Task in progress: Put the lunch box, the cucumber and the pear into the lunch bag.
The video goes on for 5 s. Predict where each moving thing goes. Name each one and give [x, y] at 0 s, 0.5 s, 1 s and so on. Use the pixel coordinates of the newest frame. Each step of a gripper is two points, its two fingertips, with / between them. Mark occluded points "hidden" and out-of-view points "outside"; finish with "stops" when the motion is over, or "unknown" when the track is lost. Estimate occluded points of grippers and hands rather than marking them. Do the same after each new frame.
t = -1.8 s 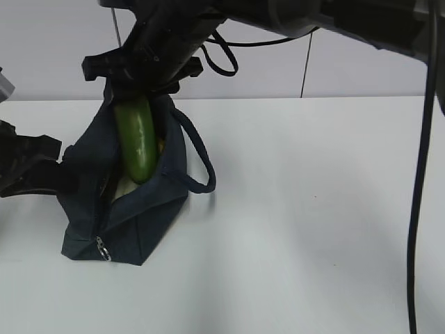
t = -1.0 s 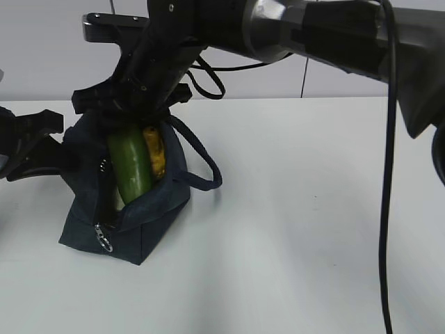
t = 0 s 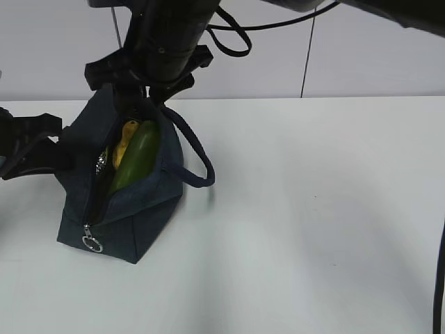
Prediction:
dark blue lunch bag: [122, 177] [122, 176] [122, 174] [122, 174] [146, 166] [202, 162] [208, 168] [213, 173] [215, 174] [217, 175] [218, 175]
green cucumber: [135, 160] [134, 161] [133, 161] [133, 162] [154, 152] [185, 166] [192, 173] [197, 177] hidden hidden hidden
yellow pear: [129, 144] [129, 144] [129, 144] [127, 150] [142, 149] [193, 157] [197, 159] [200, 160] hidden hidden hidden
robot's left gripper: [73, 162]/[73, 162] [74, 163]/[74, 163] [74, 163]/[74, 163] [74, 163]/[74, 163] [99, 170]/[99, 170] [148, 172]/[148, 172] [166, 160]/[166, 160] [169, 180]/[172, 179] [150, 154]/[172, 149] [136, 139]/[157, 137] [135, 146]/[155, 147]
robot's right gripper: [125, 108]/[156, 100] [164, 118]/[194, 107] [149, 151]/[182, 141] [164, 156]/[171, 154] [197, 123]/[197, 122] [240, 99]/[241, 98] [256, 122]/[256, 122] [243, 126]/[260, 116] [242, 87]/[271, 74] outside [384, 87]/[416, 67]

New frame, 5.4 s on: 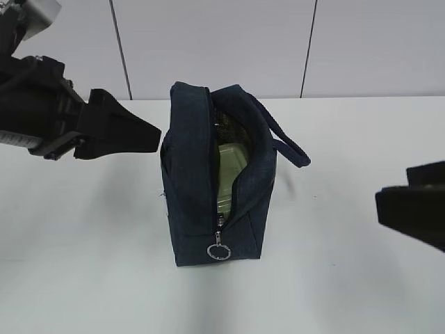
robot's left gripper: [132, 139]/[154, 139] [129, 140]/[150, 142] [126, 165]/[145, 173] [176, 162]/[199, 176] [179, 175]/[198, 183] [188, 178]/[189, 178] stops
robot's right gripper: [378, 205]/[406, 184] [358, 227]/[386, 210] [343, 229]/[371, 219] [300, 264]/[324, 244] [277, 272]/[300, 249] [256, 278]/[276, 252] [233, 272]/[249, 250] [227, 269]/[240, 249] [226, 279]/[238, 258] [225, 272]/[237, 253] [216, 263]/[228, 244]

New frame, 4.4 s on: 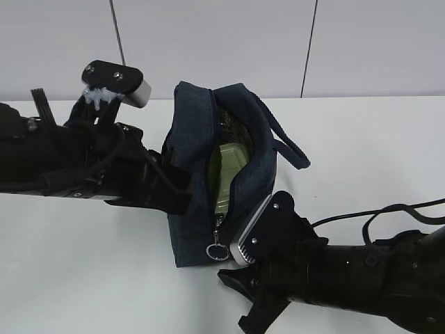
robot's left gripper: [188, 180]/[189, 180] [189, 181]/[189, 181] [189, 181]/[189, 181] [189, 181]/[189, 181] [188, 180]/[189, 180] [188, 180]/[189, 180] [188, 180]/[188, 181] [190, 187]/[190, 187] [190, 191]/[191, 191] [190, 191]/[191, 191] [192, 197]/[193, 197]
robot's right gripper: [224, 277]/[236, 257] [217, 261]/[229, 241] [216, 262]/[222, 252] [207, 262]/[207, 262] [208, 261]/[208, 261] [218, 251]/[218, 251] [218, 216]/[218, 216] [210, 188]/[210, 188] [209, 164]/[209, 164] [225, 141]/[225, 141] [223, 107]/[223, 107]

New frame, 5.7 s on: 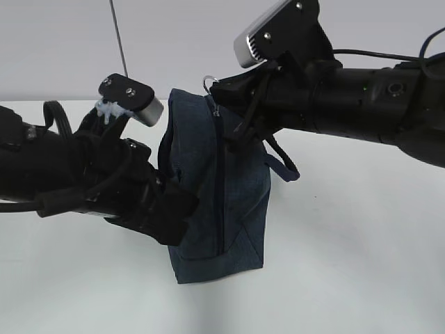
dark blue lunch bag: [216, 185] [217, 189] [228, 195] [229, 196] [229, 198] stops
robot's left gripper: [196, 209]/[196, 209] [198, 220]/[198, 220] [198, 228]/[198, 229] [191, 227]/[191, 228] [192, 219]/[194, 220] [184, 187]/[202, 195] [174, 125]/[193, 128] [204, 98]/[224, 99] [223, 111]/[241, 112] [221, 110]/[234, 111] [226, 117]/[228, 117]
robot's right gripper: [220, 90]/[220, 90] [223, 75]/[223, 75] [241, 73]/[241, 73] [273, 78]/[273, 78] [268, 80]/[268, 80] [258, 91]/[258, 91] [253, 94]/[253, 94] [253, 89]/[253, 89] [255, 87]/[255, 87] [254, 80]/[254, 80] [254, 80]/[254, 80]

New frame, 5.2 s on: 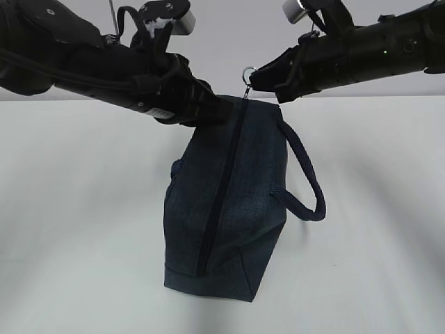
dark blue lunch bag: [227, 200] [222, 197] [218, 196] [212, 196] [208, 195] [210, 195] [207, 197] stops
robot's left gripper: [226, 115]/[227, 115] [225, 112]/[227, 112] [223, 105]/[225, 106] [222, 100]/[223, 101] [219, 98]/[220, 99] [223, 104]/[224, 104] [202, 92]/[224, 96] [157, 62]/[181, 63] [145, 45]/[169, 45] [146, 51]/[169, 52] [121, 84]/[144, 94]
robot's right gripper: [256, 79]/[256, 79] [259, 88]/[259, 88] [268, 95]/[268, 95] [266, 113]/[266, 113] [265, 116]/[265, 116] [267, 107]/[273, 104] [276, 82]/[291, 78] [294, 31]/[313, 30] outside [408, 39]/[431, 39] [307, 31]/[326, 24]

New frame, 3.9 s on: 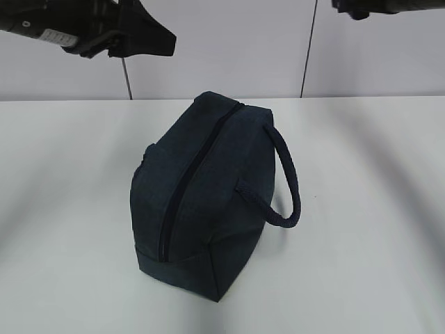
robot's left gripper: [146, 46]/[170, 46] [145, 48]/[169, 49] [132, 72]/[154, 81] [63, 94]/[90, 103] outside/[22, 73] outside outside stops
robot's right gripper: outside [439, 30]/outside [321, 42]/[339, 37] outside outside outside stops

